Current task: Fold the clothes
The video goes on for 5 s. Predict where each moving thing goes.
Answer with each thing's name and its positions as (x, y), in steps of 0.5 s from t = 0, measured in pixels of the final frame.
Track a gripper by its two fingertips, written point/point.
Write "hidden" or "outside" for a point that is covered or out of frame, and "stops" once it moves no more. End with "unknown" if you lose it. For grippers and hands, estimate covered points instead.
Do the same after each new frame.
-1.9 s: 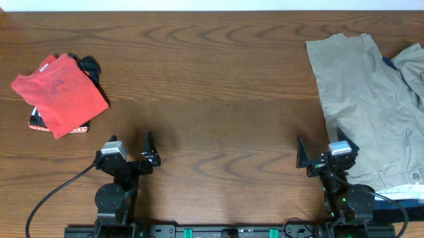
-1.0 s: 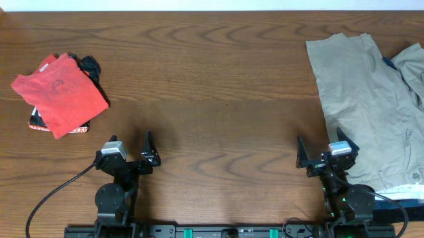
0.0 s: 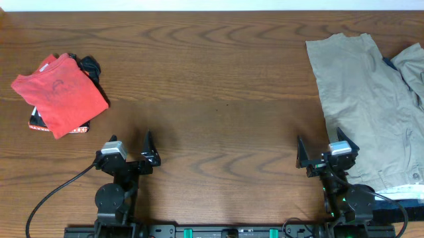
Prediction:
robot's left gripper: (116, 135)/(149, 132) (116, 135)/(149, 132) (117, 135)/(149, 132) (117, 140)/(150, 135) (126, 138)/(159, 134) stops
robot's right gripper: (298, 137)/(335, 129) (298, 137)/(335, 129) (297, 136)/(332, 130) (301, 143)/(336, 139) (305, 139)/(340, 141) (323, 156)/(356, 164) (336, 170)/(355, 176) (334, 170)/(356, 177) (333, 170)/(355, 177) (343, 175)/(346, 176) (332, 136)/(332, 136)

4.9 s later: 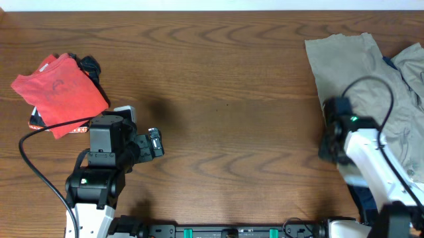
khaki shorts: (373, 108) (351, 114) (330, 117) (309, 117) (305, 117) (306, 117) (267, 111) (232, 104) (218, 101) (210, 99) (208, 101)
robot's left gripper: (128, 137)/(160, 133) (128, 137)/(160, 133) (128, 135)/(160, 131) (131, 130)/(163, 126) (167, 140)/(192, 133) (205, 142)/(228, 139) (194, 134)/(194, 134) (127, 97)/(153, 81) (143, 162)/(169, 147) (149, 183)/(169, 167) (155, 176)/(161, 170)
robot's right gripper: (339, 153)/(339, 153) (282, 128)/(282, 128) (207, 127)/(217, 119) (261, 128)/(293, 125) (293, 133)/(327, 136) (297, 135)/(332, 139) (305, 137)/(340, 142) (309, 134)/(344, 140) (302, 132)/(334, 148) (298, 143)/(322, 166) (297, 142)/(320, 165)

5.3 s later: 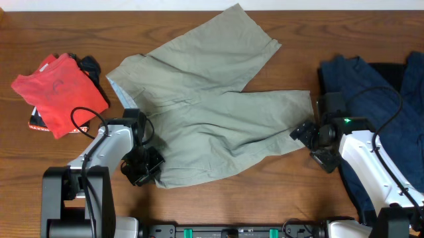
khaki shorts: (206, 103) (206, 103) (206, 103) (206, 102) (214, 100) (214, 98) (213, 96) (212, 94) (206, 93) stops
robot's left gripper: (157, 180)/(158, 179) (157, 179)/(157, 179) (156, 178)/(157, 178) (156, 178)/(157, 178) (151, 166)/(151, 166) (150, 179)/(151, 178) (141, 148)/(142, 147) (129, 127)/(130, 127) (118, 112)/(128, 97) (113, 134)/(126, 115) (120, 142)/(140, 120)
robot's right gripper: (296, 138)/(319, 162) (296, 134)/(314, 159) (296, 126)/(309, 147) (302, 137)/(303, 139) (323, 138)/(323, 138) (345, 119)/(345, 119) (334, 74)/(334, 75) (292, 40)/(292, 40) (255, 33)/(273, 34) (265, 61)/(284, 65) (266, 84)/(286, 88)

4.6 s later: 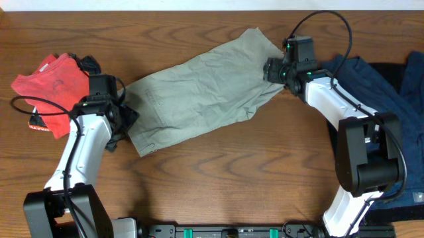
khaki shorts: (203, 93) (204, 93) (205, 95) (199, 104) (189, 112) (184, 117) (187, 116) (193, 114) (200, 113) stops
robot's left gripper: (113, 139)/(129, 118) (123, 141)/(144, 120) (143, 128)/(144, 128) (134, 139)/(135, 138) (124, 127)/(125, 127) (129, 107)/(130, 107) (130, 106)/(131, 106) (155, 93)/(156, 93) (196, 92)/(197, 92) (198, 89)/(211, 86) (157, 74)/(171, 68)
robot's right gripper: (265, 68)/(284, 71) (266, 82)/(287, 86) (267, 72)/(285, 73) (245, 86)/(248, 85) (192, 131)/(192, 131) (176, 144)/(183, 139) (238, 96)/(247, 95) (245, 109)/(252, 108) (231, 120)/(239, 118) (232, 127)/(249, 124) (251, 91)/(272, 90)

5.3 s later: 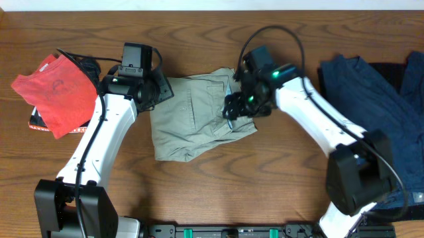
khaki shorts: (199, 114) (194, 115) (209, 113) (213, 112) (213, 112) (213, 116) (213, 124) (213, 124) (215, 125) (208, 120) (144, 85)
robot's left gripper: (155, 93)/(169, 87) (154, 97)/(168, 91) (154, 98)/(168, 92) (153, 95)/(170, 88) (159, 74)/(178, 69) (161, 102)/(179, 98) (159, 140)/(178, 135) (156, 99)/(185, 95) (175, 115)/(199, 115) (189, 120)/(190, 120) (109, 67)/(110, 67)
robot's right gripper: (224, 115)/(246, 114) (207, 118)/(207, 118) (237, 102)/(237, 102) (273, 105)/(279, 105) (242, 107)/(251, 107) (229, 131)/(237, 130) (249, 110)/(262, 107) (258, 100)/(277, 96) (262, 108)/(282, 104) (263, 109)/(284, 106) (270, 111)/(291, 109)

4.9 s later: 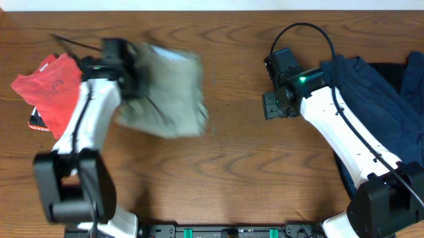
khaki shorts: (164, 93) (66, 53) (58, 69) (52, 81) stops
robot's left gripper: (131, 82)/(132, 82) (49, 56)/(50, 56) (23, 76)/(39, 68) (22, 80)/(52, 62) (111, 74)/(141, 68) (141, 140)/(173, 139) (128, 134)/(163, 135) (115, 146)/(153, 151) stops
robot's right gripper: (270, 110)/(290, 108) (272, 115)/(292, 113) (272, 115)/(293, 113) (271, 114)/(293, 112) (256, 96)/(288, 97) (292, 113)/(324, 122) (295, 113)/(329, 117) (303, 139)/(340, 139) (303, 151)/(339, 152) (312, 144)/(350, 145) (310, 130)/(347, 128)

